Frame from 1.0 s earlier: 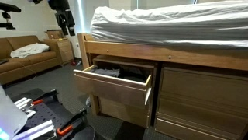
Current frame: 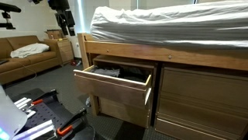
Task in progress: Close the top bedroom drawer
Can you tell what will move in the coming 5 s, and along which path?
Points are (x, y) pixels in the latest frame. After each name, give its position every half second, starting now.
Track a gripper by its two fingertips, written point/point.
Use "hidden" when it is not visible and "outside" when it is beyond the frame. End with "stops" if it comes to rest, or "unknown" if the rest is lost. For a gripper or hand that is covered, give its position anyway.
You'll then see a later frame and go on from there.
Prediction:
gripper: (73, 35)/(67, 35) (73, 35)/(67, 35) (73, 35)/(67, 35) (70, 53)/(65, 50) (62, 77)/(60, 72) (72, 75)/(69, 71) (45, 66)/(50, 65) (41, 64)/(46, 63) (42, 78)/(46, 77) (54, 79)/(57, 79) (49, 92)/(56, 90)

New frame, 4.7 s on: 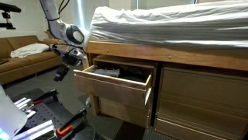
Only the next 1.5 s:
gripper: (57, 81)/(61, 80) (44, 96)/(54, 92) (44, 97)/(56, 92) (44, 96)/(57, 92)

